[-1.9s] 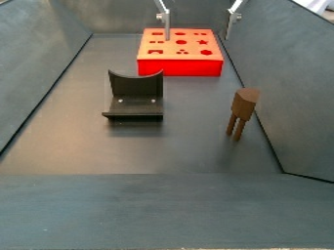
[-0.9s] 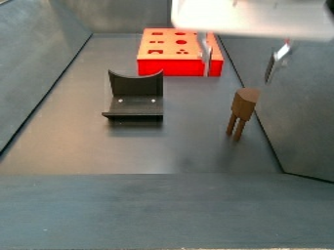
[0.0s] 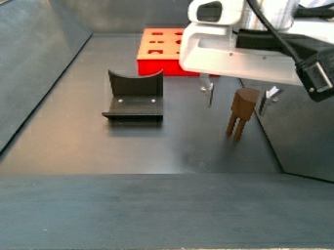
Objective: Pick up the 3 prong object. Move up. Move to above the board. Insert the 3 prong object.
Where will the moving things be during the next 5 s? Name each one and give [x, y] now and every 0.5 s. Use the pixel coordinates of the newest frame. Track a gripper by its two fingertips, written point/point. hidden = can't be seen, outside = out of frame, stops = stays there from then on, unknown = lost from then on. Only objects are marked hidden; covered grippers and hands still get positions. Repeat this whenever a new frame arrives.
brown three-prong peg: [242, 111] [236, 110] [238, 108] [242, 109] [252, 93] [262, 77] [281, 50] [272, 15] hidden hidden hidden
gripper: [212, 105]/[257, 112] [225, 108]/[245, 111] [226, 106]/[246, 109] [229, 108]/[250, 110] [232, 90]/[254, 94] [243, 78]/[267, 82] [262, 50]/[290, 55] [259, 10]/[287, 12] outside outside outside

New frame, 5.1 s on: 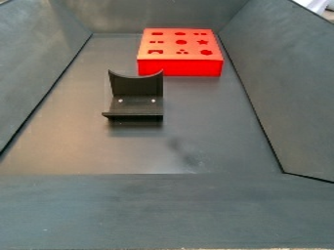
brown three-prong peg: hidden hidden hidden [178, 0] [179, 2] [180, 5] [180, 13] [180, 23] [179, 28] [177, 31] [177, 32]
gripper: outside outside outside outside outside outside [173, 9]/[187, 9] [173, 18]/[186, 19] [172, 27]/[183, 30] [173, 27]/[181, 30] [174, 26]/[179, 30]

